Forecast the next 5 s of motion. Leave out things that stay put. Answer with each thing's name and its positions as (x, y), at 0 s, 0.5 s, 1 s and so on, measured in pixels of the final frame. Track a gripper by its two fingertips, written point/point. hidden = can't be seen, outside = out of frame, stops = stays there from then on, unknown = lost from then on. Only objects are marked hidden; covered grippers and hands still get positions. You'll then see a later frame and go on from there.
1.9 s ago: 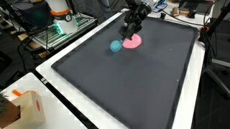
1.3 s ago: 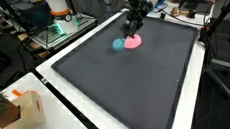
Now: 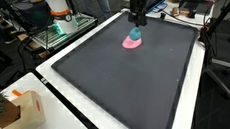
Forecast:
teal scoop: (135, 33) (137, 30) (139, 27) (141, 26) (141, 27) (142, 27) (142, 28) (143, 28) (144, 28) (145, 27) (143, 24)
gripper: (135, 20)/(139, 18) (135, 22)/(139, 17) (135, 22)/(138, 16) (137, 22)/(140, 15) (137, 24)/(139, 17) (137, 25)/(140, 18) (138, 26)/(140, 19) (139, 26)/(141, 19) (139, 26)/(141, 19) (139, 24)/(142, 17) (139, 21)/(142, 14)

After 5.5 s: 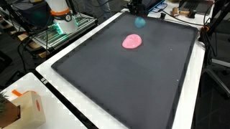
teal scoop: (140, 21) (134, 14) (133, 9) (133, 7) (135, 6) (139, 8) (134, 17) (131, 26) (131, 34) (131, 37) (131, 39)
gripper: (136, 14)/(140, 8) (132, 2)/outside outside outside outside outside (129, 12)/(132, 3) (123, 27)/(126, 19) (124, 35)/(128, 27) (124, 38)/(128, 30) (124, 40)/(128, 32)

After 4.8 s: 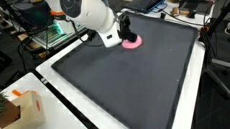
teal scoop: (131, 38) (131, 39) (130, 40) (130, 40) (130, 40) (131, 39) (135, 32) (137, 22) (134, 15) (133, 10) (133, 9)
gripper: (124, 39)/(128, 31) (123, 41)/(127, 34) (123, 41)/(127, 34) (123, 42)/(127, 34) (123, 41)/(127, 34) (124, 41)/(127, 33) (128, 33)/(132, 25) (131, 15)/(136, 6) outside outside outside

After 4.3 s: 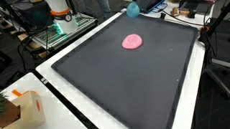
teal scoop: (133, 10) (133, 9) (133, 9) (133, 11) (131, 17) (130, 23) (127, 27) (125, 31) (123, 34) (121, 37) (120, 38)
gripper: outside outside outside outside outside/(141, 1) (136, 5)/(140, 10) (134, 10)/(138, 16) (132, 16)/(136, 21) (131, 19)/(135, 24) (130, 21)/(133, 27) (129, 23)/(132, 29)

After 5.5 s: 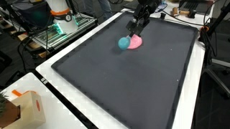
teal scoop: (125, 42) (133, 41) (135, 37) (136, 33) (138, 29) (140, 27) (140, 27) (143, 31) (144, 34) (144, 36) (145, 35)
gripper: (133, 27)/(136, 31) (139, 26)/(143, 28) (138, 17)/(142, 17) (135, 17)/(140, 15) (137, 22)/(142, 17) (136, 23)/(141, 17) (136, 24)/(140, 17) (137, 28)/(142, 21) (137, 29)/(142, 22) stops

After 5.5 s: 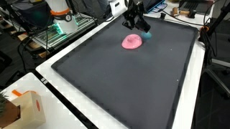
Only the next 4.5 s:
teal scoop: (146, 34) (144, 32) (140, 27) (133, 17) (130, 10) (132, 6) (133, 2) (136, 1) (135, 3) (129, 15)
gripper: (138, 29)/(143, 22) (137, 26)/(142, 19) (134, 19)/(140, 14) (127, 5)/(134, 1) outside outside outside outside outside (122, 14)/(125, 5)

